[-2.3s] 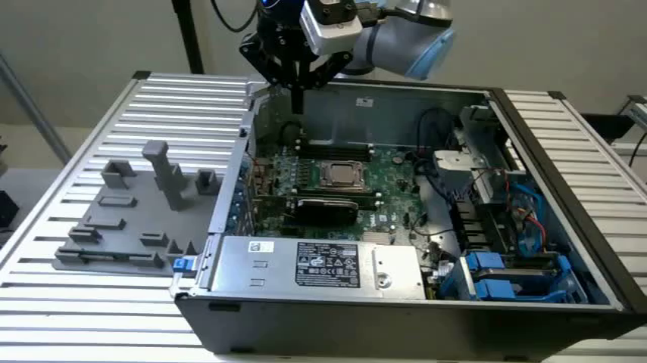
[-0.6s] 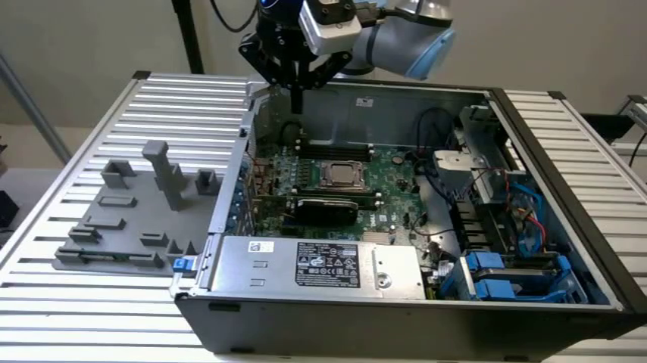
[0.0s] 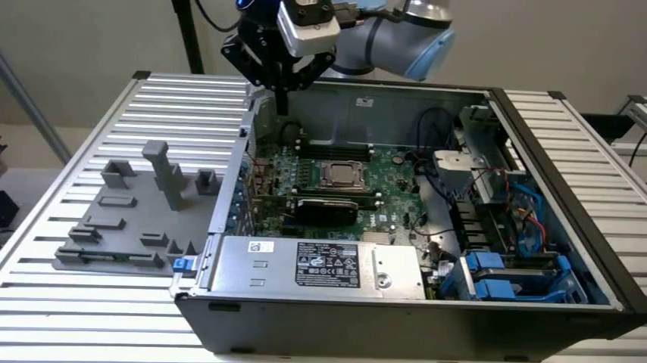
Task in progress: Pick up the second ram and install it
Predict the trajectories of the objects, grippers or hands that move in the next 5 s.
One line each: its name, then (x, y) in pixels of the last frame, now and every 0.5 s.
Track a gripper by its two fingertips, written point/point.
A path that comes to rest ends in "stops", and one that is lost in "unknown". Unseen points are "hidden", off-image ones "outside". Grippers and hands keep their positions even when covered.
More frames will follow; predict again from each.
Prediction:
gripper: (282, 112)/(282, 112) (265, 114)/(264, 114) (246, 115)/(246, 115) (227, 117)/(227, 117) (208, 119)/(208, 119) (189, 121)/(189, 121) (173, 124)/(172, 124) (158, 128)/(158, 128) (144, 132)/(143, 132) (130, 136)/(130, 136) (117, 140)/(117, 140)

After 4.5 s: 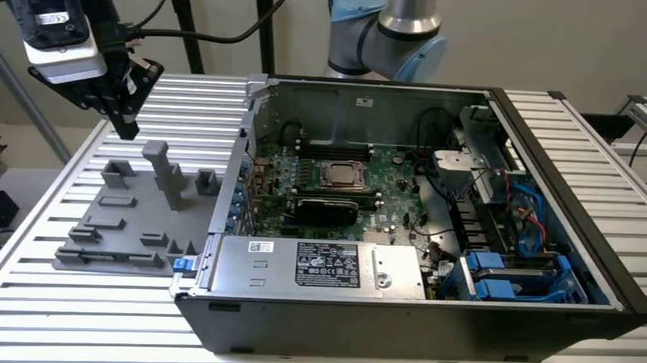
gripper: (130, 136)/(130, 136) (117, 140)/(117, 140) (104, 145)/(104, 145) (92, 150)/(91, 150) (81, 155)/(80, 155) (74, 160)/(73, 160) stops

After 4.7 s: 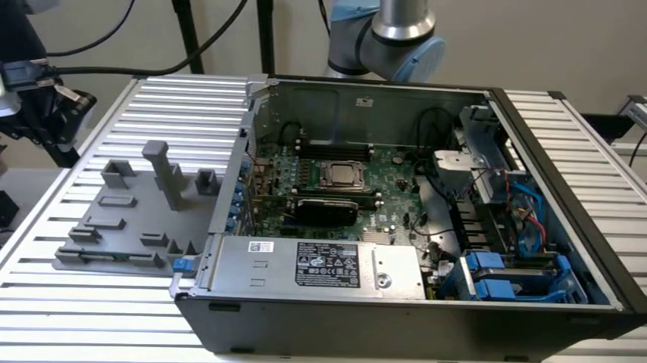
gripper: (71, 163)/(71, 163) (71, 163)/(71, 163) (72, 164)/(71, 164) (73, 165)/(72, 165) (74, 167)/(73, 167) (75, 168)/(74, 168) (76, 170)/(75, 170) (77, 172)/(77, 172) (79, 174)/(78, 174) (80, 176)/(80, 176) (82, 178)/(81, 179)

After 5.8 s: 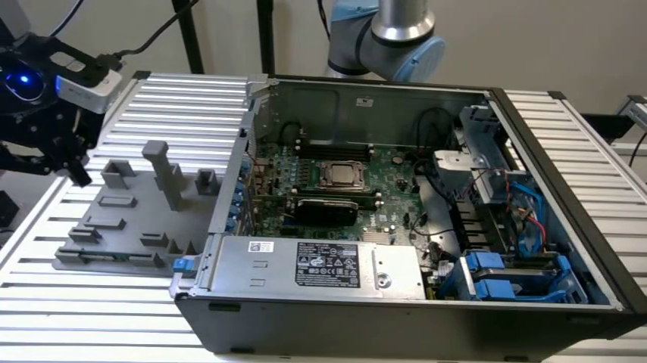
gripper: (84, 182)/(84, 182) (86, 184)/(85, 185) (87, 186)/(87, 187) (88, 188)/(88, 189) (89, 189)/(89, 190) (88, 192)/(88, 192) (86, 195)/(86, 196) (86, 197)/(85, 198) (84, 201)/(84, 201) (88, 199)/(82, 208) (94, 198)/(81, 217)

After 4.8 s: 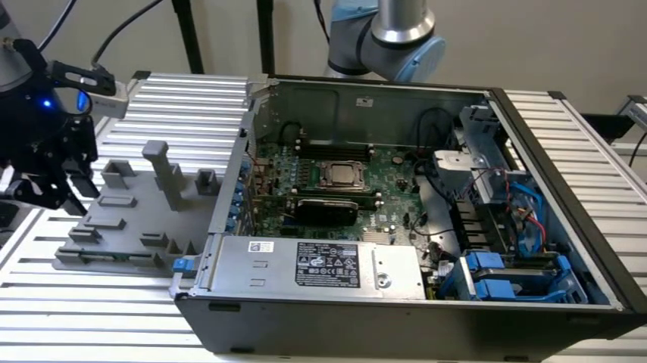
gripper: (92, 198)/(81, 214) (96, 200)/(83, 220) (99, 204)/(86, 224) (102, 209)/(89, 229) (104, 214)/(92, 233) (106, 219)/(94, 238) (108, 223)/(97, 243) (110, 228)/(99, 247) (113, 232)/(102, 251) (115, 236)/(105, 255) (116, 240)/(107, 260)

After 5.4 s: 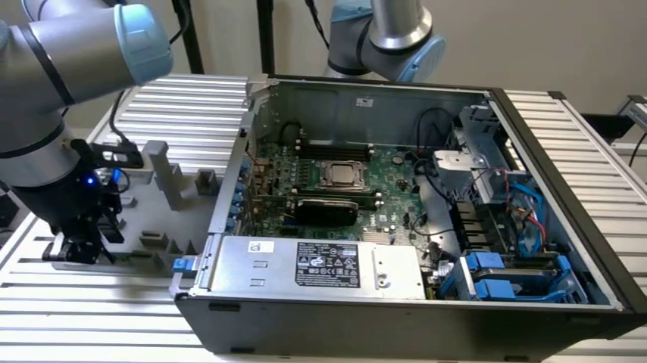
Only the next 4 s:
gripper: (118, 243)/(108, 262) (118, 244)/(109, 264) (118, 246)/(109, 265) (118, 247)/(109, 265) (118, 250)/(111, 264) (117, 250)/(111, 264) (115, 255)/(113, 259) stops

